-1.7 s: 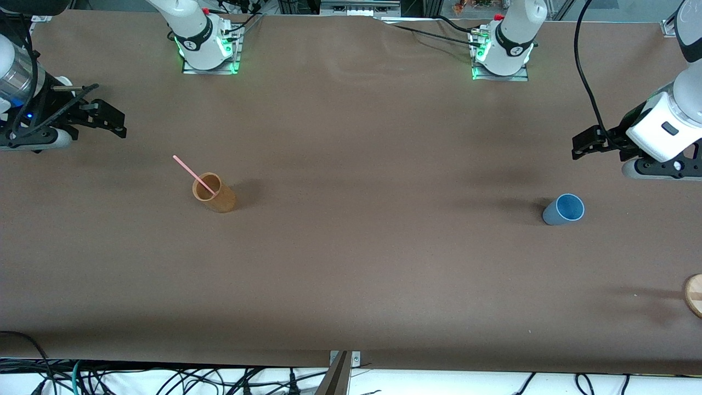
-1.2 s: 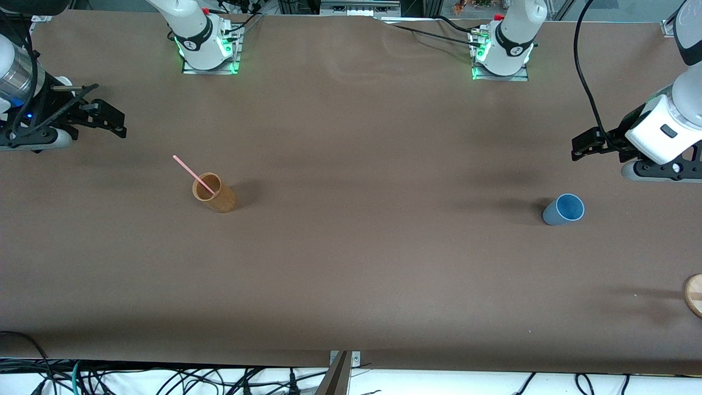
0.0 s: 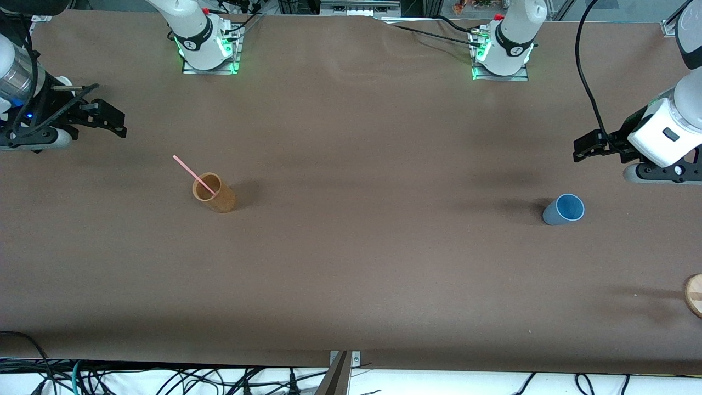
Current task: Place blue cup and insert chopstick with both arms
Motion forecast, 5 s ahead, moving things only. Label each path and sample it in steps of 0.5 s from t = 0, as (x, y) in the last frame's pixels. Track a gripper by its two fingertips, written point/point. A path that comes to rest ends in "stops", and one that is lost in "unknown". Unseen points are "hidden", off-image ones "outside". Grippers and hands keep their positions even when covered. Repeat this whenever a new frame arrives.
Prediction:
robot's left gripper: (577, 157)/(620, 158) (576, 157)/(620, 158) (576, 157)/(620, 158) (575, 159)/(618, 160) (557, 173)/(597, 174) (594, 195)/(631, 196) (592, 204)/(625, 206) (574, 205)/(605, 207) (569, 206)/(599, 208) (576, 208)/(585, 209) (580, 207)/(581, 208)

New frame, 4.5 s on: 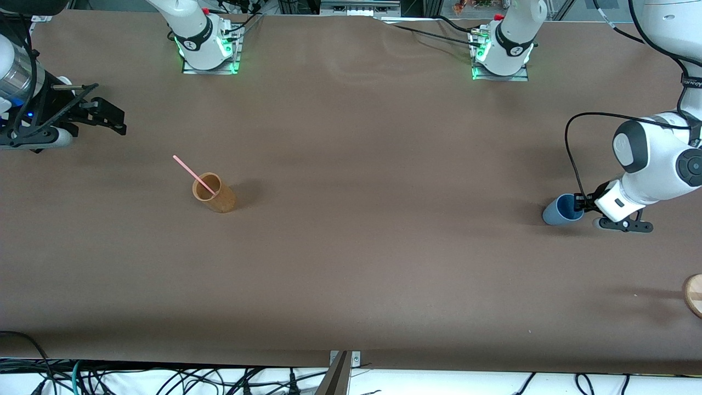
blue cup: (564, 210) (565, 207) (538, 210) (470, 210) (393, 202) hidden hidden hidden (337, 204) stops
robot's left gripper: (575, 208)/(585, 209) (580, 208)/(582, 208) (555, 211)/(556, 211) (487, 209)/(489, 209) (405, 200)/(407, 200) (366, 198)/(367, 198) (349, 199)/(350, 199) (344, 201)/(353, 199) (335, 207)/(365, 201) (365, 218)/(399, 215) (417, 228)/(454, 223)
robot's right gripper: (79, 132)/(122, 131) (78, 132)/(122, 131) (78, 132)/(122, 131) (78, 132)/(122, 131) (78, 131)/(122, 130) (78, 130)/(122, 129) (74, 130)/(117, 129) (74, 130)/(117, 129) (77, 130)/(121, 129) (95, 132)/(138, 129) (142, 162)/(177, 143)

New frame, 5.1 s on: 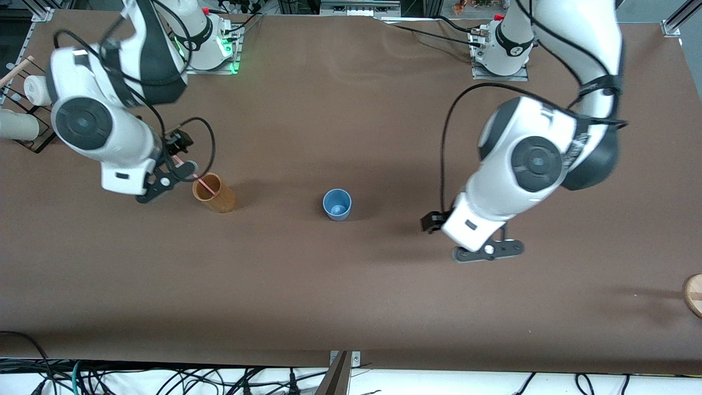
pink chopstick: (199, 180) (199, 180) hidden hidden (194, 170) (211, 158) (269, 144) (308, 158) (317, 172) (324, 179) (332, 184)
robot's left gripper: (429, 229)/(466, 224) (521, 225)/(562, 226) (582, 213)/(623, 211) (596, 182)/(639, 179) (590, 168)/(633, 166) (593, 154)/(636, 153) (589, 151)/(632, 154) (585, 153)/(628, 156) (582, 158)/(624, 161) stops
robot's right gripper: (149, 170)/(182, 150) (172, 182)/(198, 163) (186, 174)/(195, 166) (189, 171)/(191, 169) (184, 162)/(186, 160) (174, 135)/(177, 133) (257, 120)/(260, 119) (304, 143)/(307, 142) (312, 160)/(315, 160) (317, 166)/(321, 166) (297, 177)/(324, 179)

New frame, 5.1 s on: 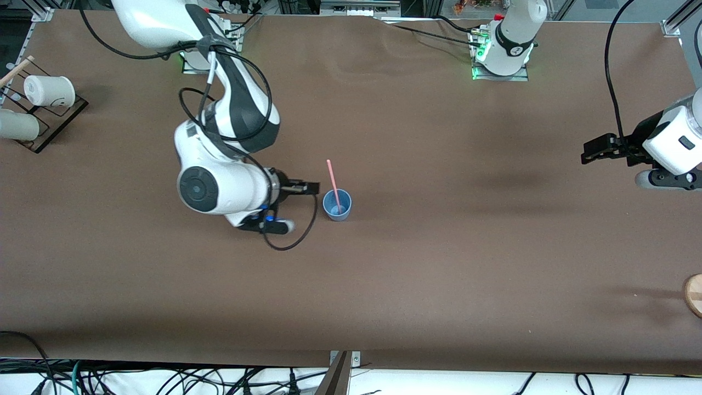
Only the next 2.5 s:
robot's right gripper: (284, 183)/(315, 186) (197, 215)/(234, 216) (123, 213)/(164, 215) (95, 173)/(137, 173) (84, 150)/(124, 151) (84, 149)/(124, 150)

